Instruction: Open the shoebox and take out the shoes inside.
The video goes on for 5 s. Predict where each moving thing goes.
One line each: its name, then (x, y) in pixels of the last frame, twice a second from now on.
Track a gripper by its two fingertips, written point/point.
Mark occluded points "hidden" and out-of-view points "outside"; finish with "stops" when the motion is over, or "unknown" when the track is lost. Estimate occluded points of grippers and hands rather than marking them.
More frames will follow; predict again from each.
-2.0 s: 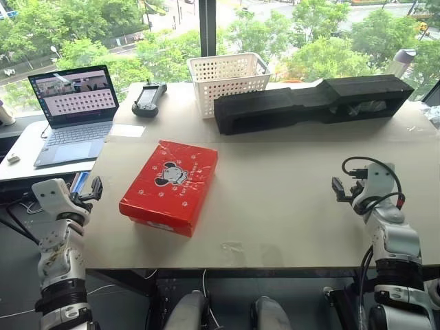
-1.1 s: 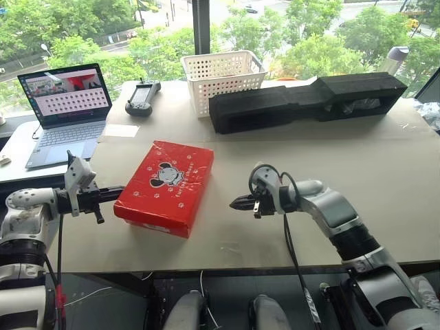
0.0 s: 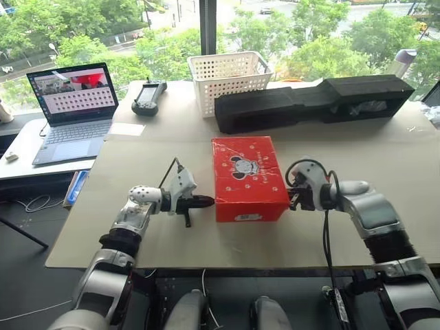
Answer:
red shoebox: (248, 179) (252, 179) (252, 179) (249, 179) (246, 177) (238, 175) (227, 177) (221, 179) stops
left gripper: (214, 200)/(214, 202) (217, 197)/(217, 199) (181, 196)/(181, 198) (170, 197)/(170, 199) (166, 197)/(166, 199) (166, 193)/(166, 196) (166, 190)/(166, 193) (168, 184)/(168, 186) (181, 184)/(181, 186) (188, 183)/(188, 185) (186, 177)/(186, 179)
right gripper: (276, 196)/(276, 194) (282, 200)/(282, 198) (281, 187)/(281, 185) (277, 180)/(277, 178) (274, 174)/(274, 172) (262, 154)/(263, 152) (247, 145)/(248, 142) (241, 146)/(242, 144) (242, 170)/(244, 168) (245, 179)/(258, 167) (243, 184)/(260, 169)

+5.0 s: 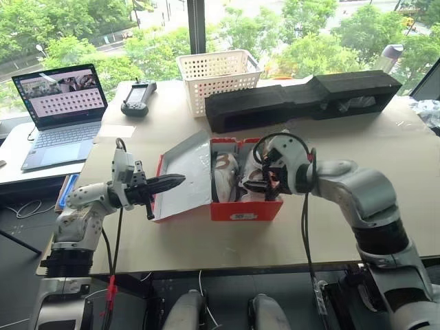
red shoebox: (221, 179) (221, 179) (221, 179) (221, 179) (221, 179) (221, 179) (221, 179) (221, 179) (222, 183) (220, 184) (226, 186)
white sneaker with dark laces: (253, 177) (253, 177) (253, 177) (253, 177) (253, 177) (253, 177) (253, 177) (253, 177) (257, 169) (257, 160) (271, 140)
right gripper: (243, 184)/(260, 169) (242, 186)/(259, 171) (240, 188)/(254, 173) (239, 192)/(252, 175) (239, 192)/(252, 175) (245, 162)/(257, 151) (244, 163)/(257, 153) (243, 167)/(256, 160) (248, 156)/(254, 152) (250, 143)/(254, 140) (267, 123)/(271, 120)

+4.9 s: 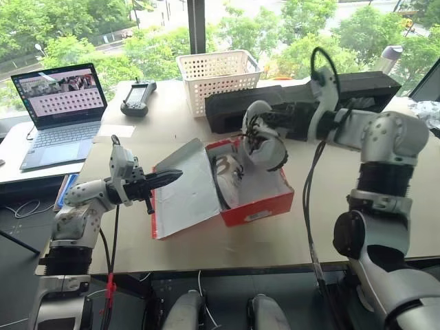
red shoebox: (225, 186) (229, 185) (232, 185) (232, 185) (232, 185) (232, 185) (230, 184) (225, 183) (220, 181) (221, 174) (228, 162)
white sneaker with dark laces: (264, 137) (301, 153) (324, 164) (326, 167) stops
white sneaker with dark laces: (228, 181) (230, 181) (232, 181) (232, 181) (232, 181) (232, 181) (230, 180) (225, 179) (220, 178) (225, 168) (236, 151)
left gripper: (183, 171)/(183, 173) (182, 171)/(182, 173) (183, 168)/(183, 171) (179, 162)/(179, 164) (176, 160)/(176, 163) (180, 166)/(181, 168) (185, 169)/(185, 171) stops
right gripper: (258, 118)/(262, 115) (302, 141)/(306, 138) (330, 156)/(334, 153) (349, 130)/(367, 126) (302, 115)/(320, 109) (243, 142)/(257, 136) (224, 171)/(238, 164) (223, 172)/(232, 166) (222, 172)/(225, 167) (225, 162)/(228, 158) (234, 144)/(237, 140)

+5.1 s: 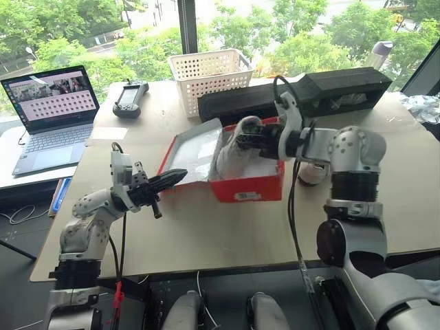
red shoebox: (230, 160) (238, 162) (246, 165) stops
white sneaker with dark laces: (238, 148) (246, 148) (256, 151) (294, 133) (349, 114) (372, 137) (383, 156) (363, 177) (367, 180) (366, 171) (364, 178)
right gripper: (236, 140)/(239, 136) (247, 139)/(250, 135) (261, 141)/(264, 137) (299, 124)/(302, 120) (355, 104)/(359, 100) (377, 127)/(381, 124) (387, 146)/(390, 143) (362, 166)/(365, 163) (356, 166)/(359, 163) (357, 154)/(360, 151) (353, 173)/(366, 164)

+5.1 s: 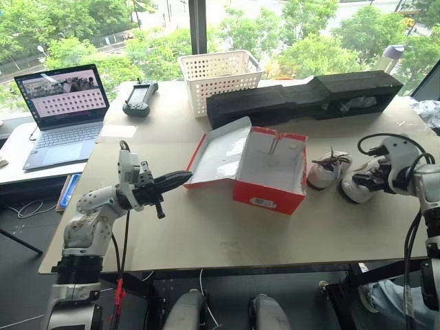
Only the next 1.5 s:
left gripper: (192, 173)/(193, 175) (192, 173)/(192, 175) (162, 159)/(163, 161) (112, 175)/(114, 177)
right gripper: (352, 178)/(367, 168) (369, 159)/(394, 151) (331, 138)/(360, 131) (335, 167)/(361, 170)

